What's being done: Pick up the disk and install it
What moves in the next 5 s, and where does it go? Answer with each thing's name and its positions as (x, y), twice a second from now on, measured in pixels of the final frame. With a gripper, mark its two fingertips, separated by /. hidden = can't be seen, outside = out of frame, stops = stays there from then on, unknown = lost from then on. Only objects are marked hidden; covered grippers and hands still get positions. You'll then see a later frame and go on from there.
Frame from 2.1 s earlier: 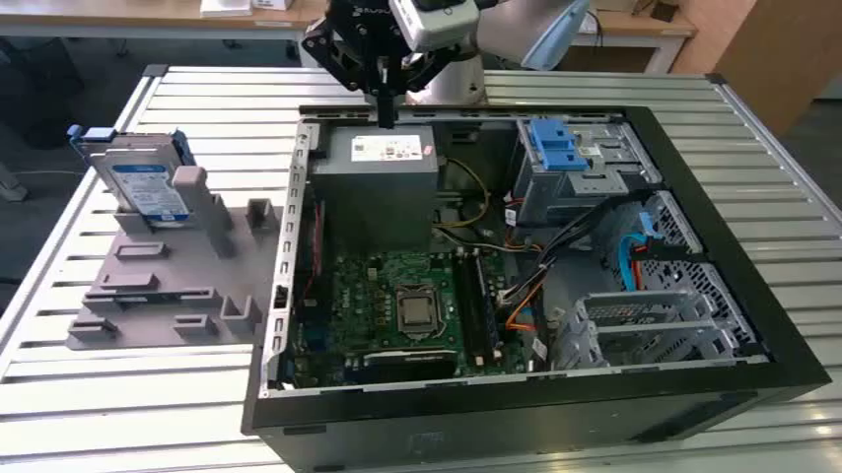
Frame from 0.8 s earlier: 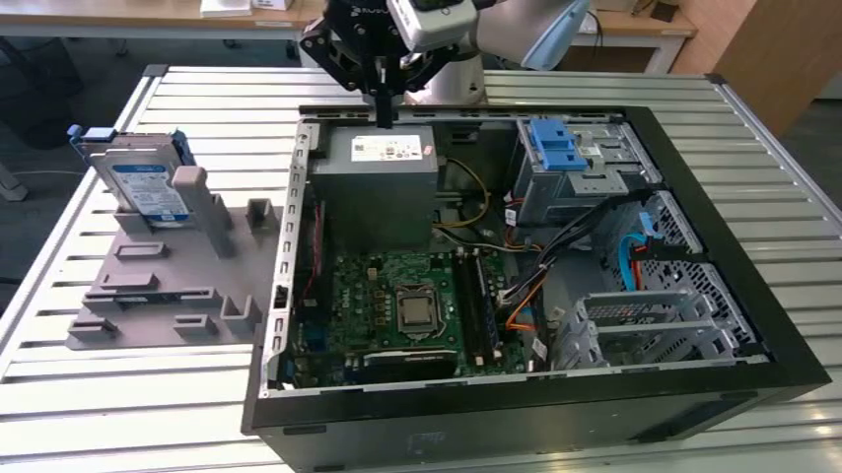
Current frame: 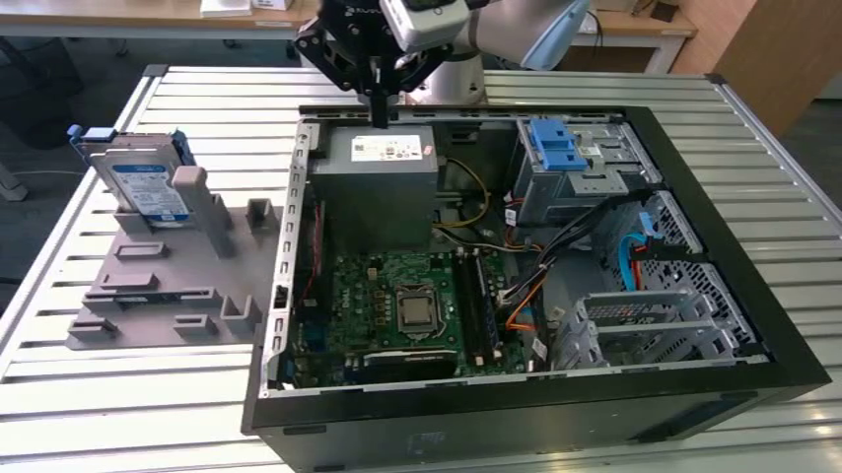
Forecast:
gripper: (381, 123)/(381, 123) (380, 123)/(379, 123) (379, 123)/(378, 123) (378, 123)/(377, 123) (377, 123)/(376, 123) (374, 124)/(374, 124) (371, 124)/(371, 124) (367, 124)/(367, 124) (360, 123)/(360, 123) (352, 123)/(351, 123) (343, 120)/(342, 120)

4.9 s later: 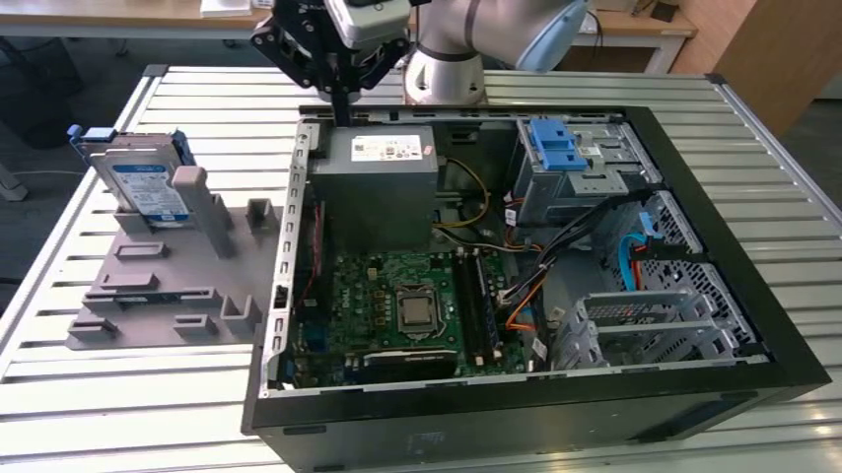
gripper: (345, 120)/(344, 120) (333, 117)/(333, 117) (324, 113)/(323, 113) (317, 111)/(317, 111) (307, 109)/(307, 109) (295, 108)/(294, 108) (283, 108)/(282, 108) (272, 107)/(271, 107) (260, 106)/(260, 106) (248, 105)/(247, 105) (236, 104)/(235, 104)

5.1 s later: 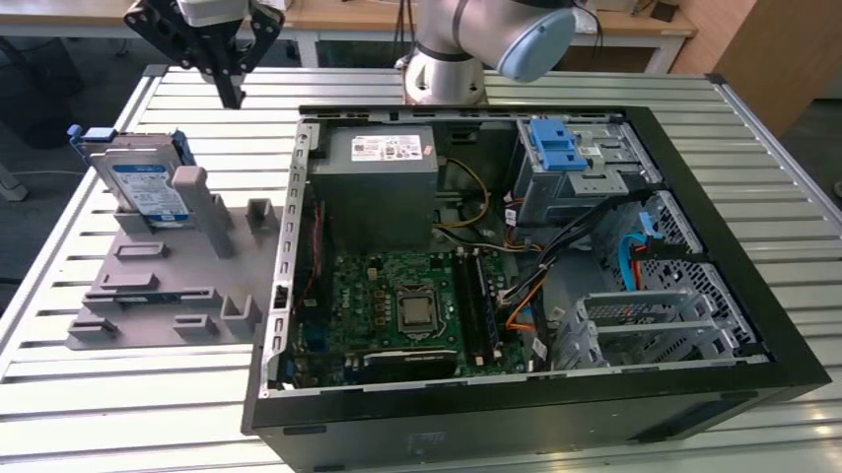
gripper: (234, 103)/(233, 103) (221, 102)/(220, 102) (203, 103)/(203, 103) (190, 104)/(189, 104) (177, 105)/(176, 105) (166, 107)/(166, 106) (150, 107)/(149, 107) (132, 108)/(131, 108) (117, 108)/(116, 108) (112, 109)/(111, 109) (108, 109)/(108, 109)

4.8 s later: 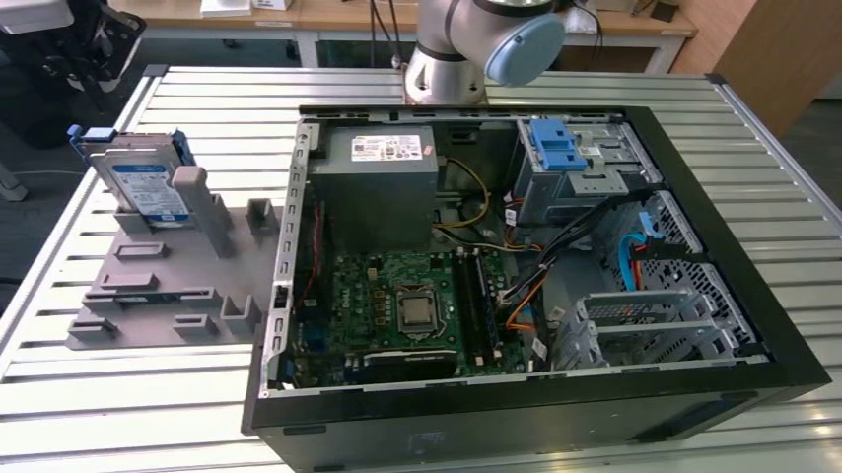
gripper: (111, 109)/(110, 109) (102, 108)/(101, 108) (91, 109)/(91, 109) (81, 109)/(80, 109) (77, 109)/(76, 109) stops

